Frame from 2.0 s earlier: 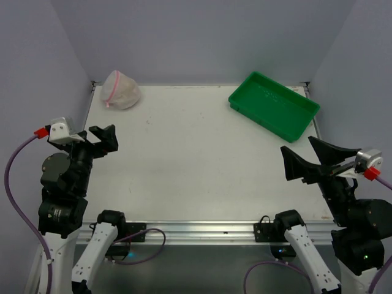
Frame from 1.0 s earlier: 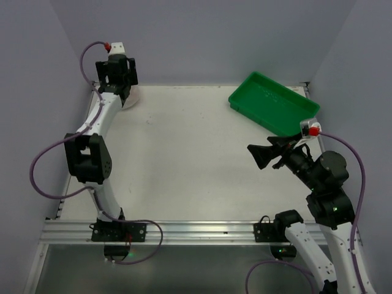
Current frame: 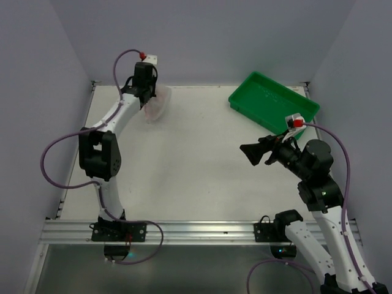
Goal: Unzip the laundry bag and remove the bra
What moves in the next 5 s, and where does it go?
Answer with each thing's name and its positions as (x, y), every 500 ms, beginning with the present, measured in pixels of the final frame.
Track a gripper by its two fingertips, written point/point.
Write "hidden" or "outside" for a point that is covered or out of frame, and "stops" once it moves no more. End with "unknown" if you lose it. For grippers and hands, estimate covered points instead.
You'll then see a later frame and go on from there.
white mesh laundry bag with pink zipper: (156, 102) (182, 153) (205, 171) (205, 170) (205, 169) (208, 168) (206, 168) (204, 165) (195, 156) (192, 154) (192, 154)
robot's left gripper: (148, 90)/(148, 90) (175, 136)/(177, 137) (188, 141)/(210, 150) (162, 143)/(184, 144) (162, 160)/(181, 159) (174, 165)/(191, 163) (187, 164)/(194, 164) (189, 158)/(189, 158) (181, 150)/(181, 150) stops
robot's right gripper: (241, 145)/(258, 138) (239, 149)/(255, 142) (238, 147)/(254, 141) (205, 147)/(222, 145) (203, 157)/(215, 158) (220, 163)/(225, 164) (218, 162)/(222, 163) (216, 157)/(228, 159) (200, 154)/(211, 151) (191, 166)/(198, 165) (188, 169)/(194, 169)

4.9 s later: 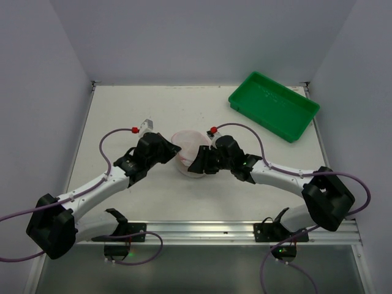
robot's left gripper: (179, 148)/(179, 148) (180, 149)/(180, 149) (179, 150)/(179, 150) (181, 144)/(182, 144) (166, 142)/(183, 136) (180, 147)/(180, 147) (180, 144)/(180, 144) (168, 138)/(184, 133) (176, 145)/(176, 144) (179, 138)/(179, 138) (166, 126)/(185, 123)
robot's right gripper: (188, 169)/(195, 169) (188, 168)/(192, 168) (194, 165)/(194, 165) (210, 163)/(210, 163) (188, 155)/(188, 155) (184, 158)/(184, 158) (212, 160)/(212, 160) (179, 158)/(179, 158) (175, 157)/(175, 157) (204, 162)/(204, 162) (179, 155)/(179, 155)

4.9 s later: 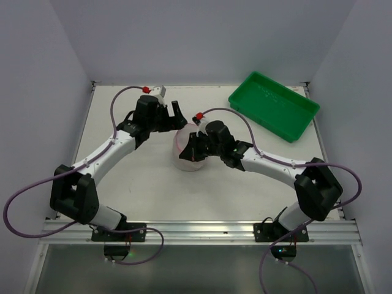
white mesh laundry bag with pink zipper: (190, 147) (187, 150) (184, 152) (186, 151) (183, 151) (181, 153) (182, 158) (178, 158) (179, 158) (180, 159) (182, 160)
robot's left gripper: (168, 124)/(186, 122) (171, 143)/(176, 141) (175, 140)/(175, 140) (170, 125)/(188, 123) (168, 140)/(176, 137) (173, 141)/(173, 141) (163, 163)/(174, 159) (154, 151)/(170, 144) (160, 155)/(173, 150) (162, 157)/(173, 152) (164, 160)/(175, 155)
robot's right gripper: (180, 156)/(180, 156) (174, 155)/(174, 155) (194, 166)/(194, 166) (175, 154)/(175, 154) (169, 149)/(169, 149) (194, 165)/(194, 165) (200, 163)/(203, 161) (194, 152)/(207, 143) (189, 155)/(203, 147) (199, 149)/(208, 149) (192, 155)/(200, 155)

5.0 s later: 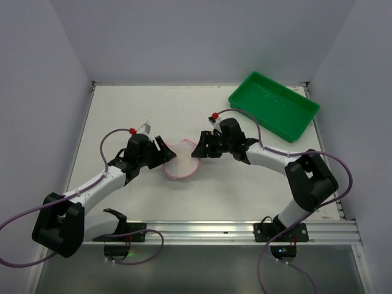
white mesh laundry bag with pink zipper: (182, 160) (185, 160) (187, 157) (187, 157) (187, 157) (187, 157) (186, 154) (188, 151) (184, 151) stops
robot's left gripper: (164, 160)/(175, 155) (164, 161)/(177, 155) (169, 149)/(186, 148) (188, 146)/(209, 150) (191, 150)/(209, 156) (195, 150)/(197, 150) (189, 135)/(190, 135) (173, 128)/(174, 128) (160, 124)/(161, 125) (130, 119)/(153, 118) (153, 145)/(171, 141)
robot's right gripper: (192, 155)/(200, 155) (187, 150)/(196, 151) (190, 147)/(201, 148) (213, 133)/(227, 136) (220, 146)/(235, 150) (219, 146)/(233, 150) (206, 151)/(219, 151) (185, 143)/(196, 139) (187, 160)/(198, 157) (187, 160)/(199, 156) (183, 153)/(198, 148)

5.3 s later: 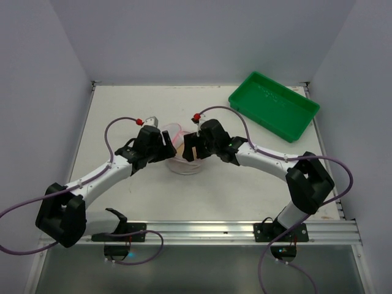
white mesh laundry bag with pink zipper: (183, 151) (183, 152) (183, 153) (184, 155) (190, 160) (186, 165) stops
beige bra: (186, 153) (185, 154) (185, 155) (185, 154) (186, 142) (198, 105) (241, 78) (255, 90) (263, 100) (265, 107) (265, 107)
robot's left gripper: (162, 155)/(176, 151) (171, 157)/(171, 157) (174, 161)/(174, 161) (172, 162)/(172, 162) (171, 163)/(171, 163) (169, 164)/(169, 164) stops
robot's right gripper: (183, 156)/(198, 151) (183, 159)/(198, 154) (179, 157)/(195, 152) (187, 156)/(187, 156) (183, 143)/(184, 143) (197, 89)/(197, 89) (250, 60)/(251, 61) (266, 81)/(267, 81) (258, 85)/(271, 90) (226, 91)/(245, 90) (179, 155)/(188, 150)

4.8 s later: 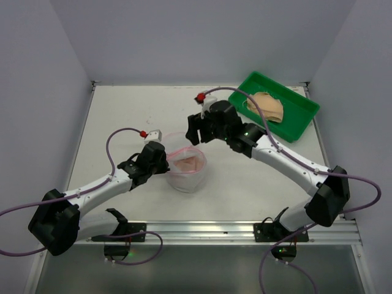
white mesh laundry bag with pink zipper: (185, 164) (185, 164) (185, 164) (184, 165) (190, 171) (195, 167) (208, 164) (210, 162) (212, 160) stops
pale pink bra: (187, 167) (187, 167) (186, 170) (184, 171) (186, 166) (190, 156) (199, 145) (202, 128) (208, 110) (246, 102) (278, 111)
robot's left gripper: (167, 164)/(167, 164) (167, 163)/(167, 163) (167, 165)/(167, 165) (165, 171)/(165, 171) (171, 168)/(171, 168) (177, 165)/(177, 165) (181, 160)/(182, 160) (180, 151)/(183, 150) (173, 161)/(176, 161) (169, 161)/(175, 160) (167, 161)/(173, 160)
robot's right gripper: (187, 136)/(199, 130) (179, 169)/(190, 163) (180, 178)/(195, 169) (187, 173)/(187, 173) (185, 165)/(186, 165) (184, 149)/(184, 149) (194, 132)/(194, 132) (177, 120)/(177, 120) (193, 100)/(193, 100) (270, 74)/(270, 74) (292, 94)/(292, 94)

